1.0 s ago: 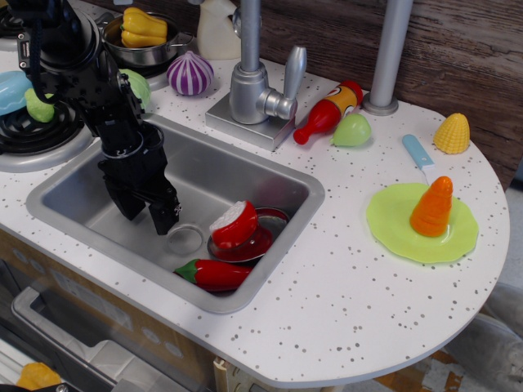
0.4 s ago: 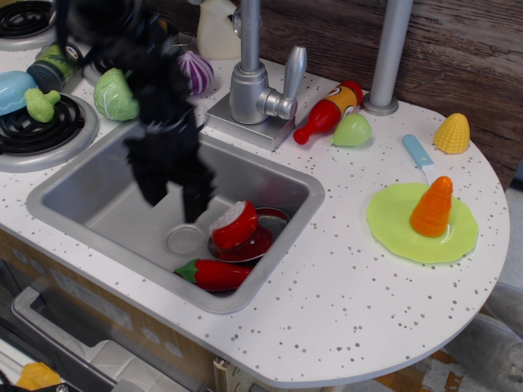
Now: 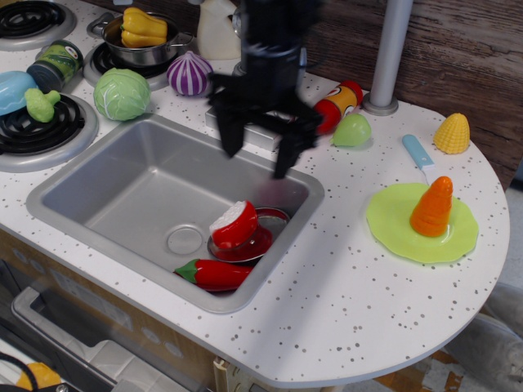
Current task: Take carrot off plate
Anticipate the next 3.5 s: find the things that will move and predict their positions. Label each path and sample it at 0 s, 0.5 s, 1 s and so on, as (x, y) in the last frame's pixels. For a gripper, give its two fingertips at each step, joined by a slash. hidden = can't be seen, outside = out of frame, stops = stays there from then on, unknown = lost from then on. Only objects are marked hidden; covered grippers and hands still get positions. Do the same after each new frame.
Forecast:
orange toy carrot: (432, 209) (432, 209) (432, 209) (432, 209) (431, 208) (429, 197) (382, 182) (353, 214)
black robot gripper: (230, 157)/(279, 178) (352, 140)/(410, 162) (452, 140)/(515, 158) (407, 188)/(463, 202) (409, 203)/(450, 214) (413, 192)/(447, 204) (368, 173)/(402, 189) (338, 209)/(370, 222)

